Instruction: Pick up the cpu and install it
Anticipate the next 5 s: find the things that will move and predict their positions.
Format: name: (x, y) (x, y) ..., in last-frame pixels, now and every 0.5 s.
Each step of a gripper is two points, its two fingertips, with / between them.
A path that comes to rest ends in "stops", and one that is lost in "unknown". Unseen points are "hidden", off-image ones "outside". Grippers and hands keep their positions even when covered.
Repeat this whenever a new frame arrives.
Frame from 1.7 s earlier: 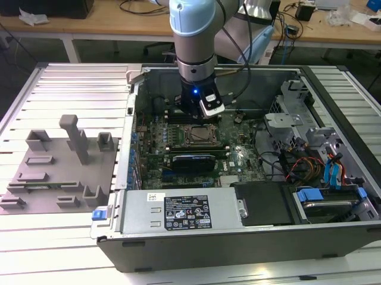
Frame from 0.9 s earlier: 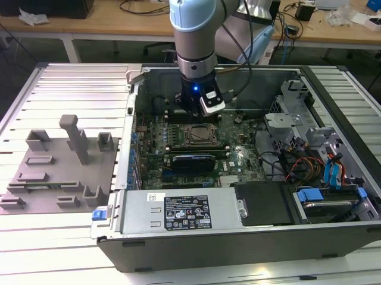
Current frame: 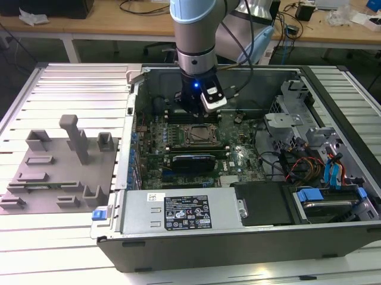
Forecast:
gripper: (202, 123)/(202, 123) (202, 126)/(202, 126) (203, 131)/(202, 131) (203, 133)/(203, 133) (203, 130)/(203, 130) (204, 130)/(203, 130) (203, 131)/(203, 131) (202, 131)/(202, 131) (203, 128)/(202, 128) stops

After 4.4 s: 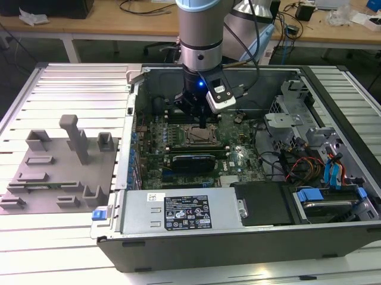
gripper: (203, 127)/(203, 127) (203, 127)/(203, 127) (203, 127)/(203, 127) (203, 128)/(203, 128) (203, 130)/(203, 130) (203, 133)/(203, 133) (204, 137)/(204, 137) (204, 137)/(204, 137) (203, 139)/(202, 139) stops

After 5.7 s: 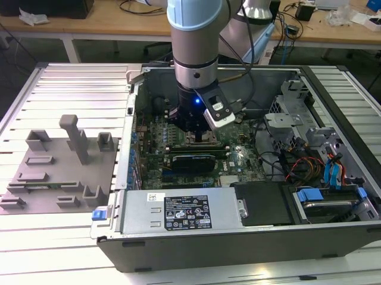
gripper: (198, 141)/(198, 141) (198, 141)/(197, 141) (196, 142)/(196, 142) (195, 142)/(195, 142) (192, 143)/(192, 143) (190, 143)/(190, 143) stops

